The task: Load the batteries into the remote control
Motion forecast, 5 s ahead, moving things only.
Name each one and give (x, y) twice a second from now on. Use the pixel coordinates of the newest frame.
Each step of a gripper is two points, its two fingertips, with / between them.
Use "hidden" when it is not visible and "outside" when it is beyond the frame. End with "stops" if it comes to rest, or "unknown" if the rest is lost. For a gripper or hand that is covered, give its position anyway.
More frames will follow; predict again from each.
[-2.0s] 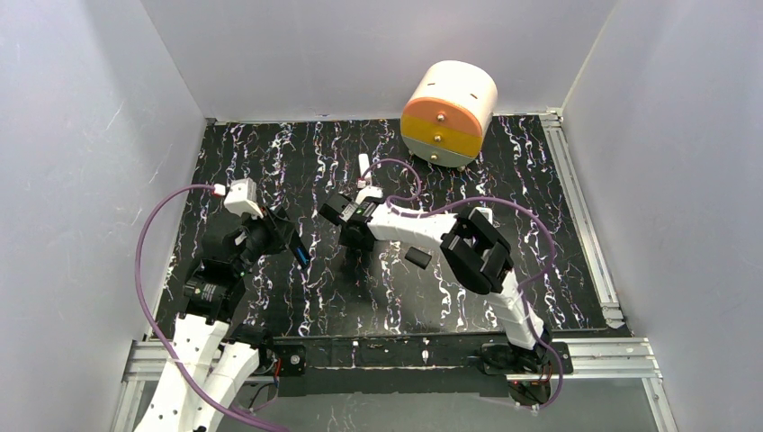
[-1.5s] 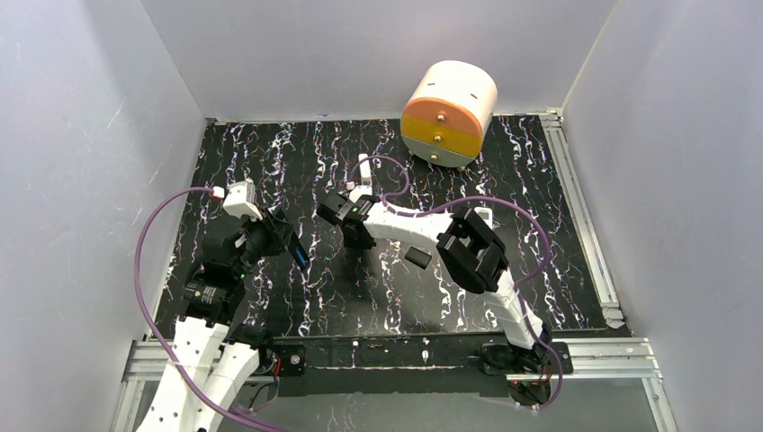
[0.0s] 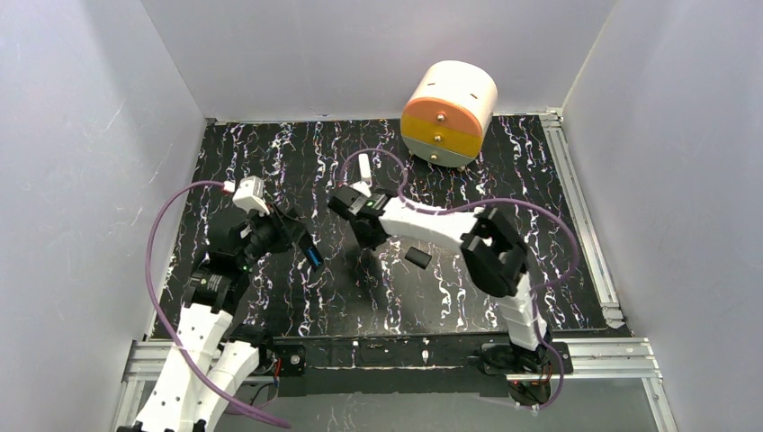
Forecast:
black remote control: (305, 243) (344, 232) (355, 228) stops
robot's left gripper: (304, 224)/(306, 223) (343, 214)/(344, 213) (355, 210)/(356, 209) stops
robot's right gripper: (372, 244)/(375, 243) (390, 218)/(393, 218) (376, 235)/(378, 234) (370, 245)/(373, 244) (370, 247)/(373, 246) (371, 248)/(376, 246) (372, 248)/(375, 246) (368, 246)/(372, 245) (367, 248)/(374, 245) (365, 245)/(376, 241) (364, 224)/(389, 224)

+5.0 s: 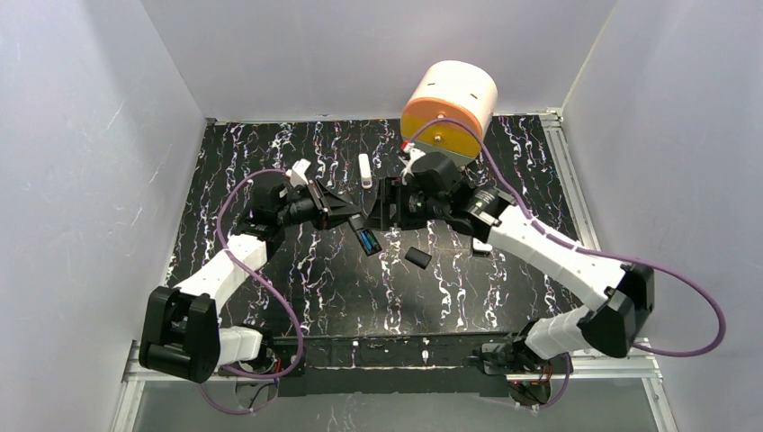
black remote control: (360, 229) (359, 203) (357, 184) (356, 183) (355, 183) (357, 187) (359, 196) (359, 206) (358, 208) (348, 226) (341, 240)
blue battery: (370, 240) (369, 212) (368, 191) (367, 190) (365, 190) (367, 196) (368, 208) (368, 218) (366, 219) (357, 237) (350, 251)
robot's left gripper: (360, 212)/(361, 210) (358, 186)/(358, 184) (353, 167)/(352, 165) (353, 166)/(352, 164) (352, 167)/(351, 165) (351, 167)/(350, 165) (356, 174)/(356, 173) (359, 183)/(358, 181) (357, 183)/(357, 182) (342, 208)/(343, 207) (340, 220)/(341, 219)
robot's right gripper: (364, 224)/(389, 223) (375, 192)/(391, 202) (376, 178)/(384, 188) (373, 180)/(376, 187) (370, 182)/(372, 186) (368, 185)/(370, 188) (372, 189)/(380, 197) (368, 211)/(370, 210) (364, 211)/(373, 208) (404, 207)/(429, 206) (411, 261)/(432, 243)

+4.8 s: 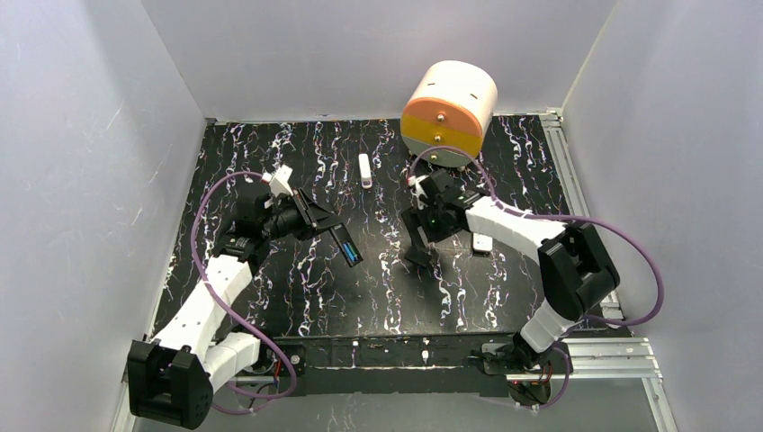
robot's right gripper: (413, 247)/(438, 236) (418, 265)/(436, 247) (418, 267)/(429, 255) (419, 266)/(429, 256) (380, 243)/(391, 234) (351, 242)/(363, 234) (351, 248)/(364, 240) (353, 253)/(365, 244) (350, 254)/(362, 245) stops

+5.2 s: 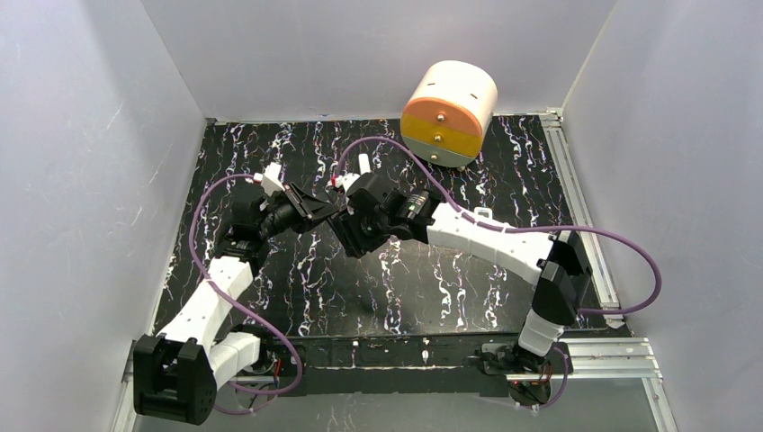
black remote control: (341, 232) (341, 232) (342, 230) (349, 234) (353, 239) (353, 236) (352, 213) (352, 206) (349, 201) (352, 207) (356, 218)
black battery cover: hidden hidden (349, 243) (358, 247) (360, 250) (361, 248) (362, 223) (362, 215) (360, 210) (359, 219) (360, 232)
robot's left gripper: (339, 209)/(340, 208) (340, 211)/(341, 210) (341, 209)/(342, 208) (347, 213)/(348, 212) (350, 218)/(351, 217) (350, 217)/(351, 215) (345, 195)/(345, 193) (343, 187)/(342, 185) (340, 181)/(339, 179) (337, 175)/(337, 173) (359, 193)/(359, 192)
robot's right gripper: (347, 253)/(360, 244) (346, 256)/(359, 247) (348, 252)/(361, 244) (342, 250)/(357, 240) (336, 248)/(361, 235) (360, 224)/(380, 226) (364, 205)/(373, 218) (359, 209)/(362, 216) (353, 203)/(354, 206) (343, 200)/(343, 203) (374, 187)/(379, 195)

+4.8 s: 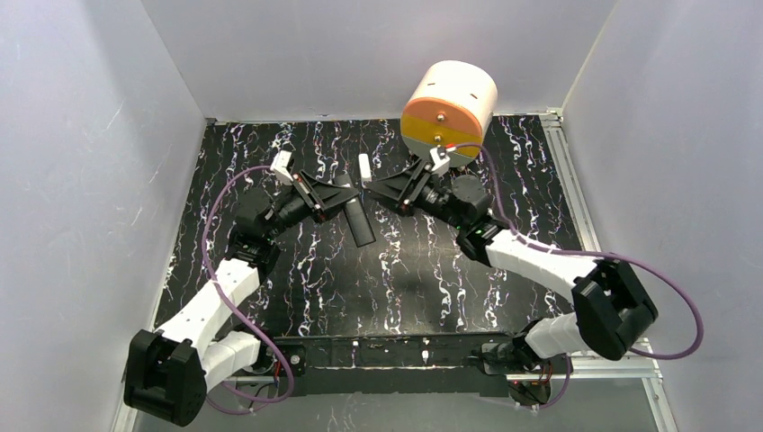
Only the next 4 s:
black remote control: (356, 217) (354, 218) (352, 220) (359, 221) (410, 223) (451, 226) (449, 236) stops
black battery cover: (361, 232) (358, 233) (355, 235) (362, 236) (411, 236) (452, 237) (454, 248) hidden hidden
robot's left gripper: (357, 192)/(357, 191) (361, 193)/(361, 192) (361, 198)/(361, 197) (358, 198)/(359, 194) (324, 217)/(345, 206) (313, 227)/(339, 217) (306, 224)/(334, 216) (298, 223)/(327, 214) (257, 215)/(290, 205)
robot's right gripper: (367, 184)/(370, 193) (368, 214)/(373, 213) (351, 219)/(352, 218) (348, 218)/(349, 218) (405, 196)/(407, 196) (454, 223)/(457, 223) (451, 236)/(459, 233) (438, 224)/(460, 220) (512, 163)/(558, 172)

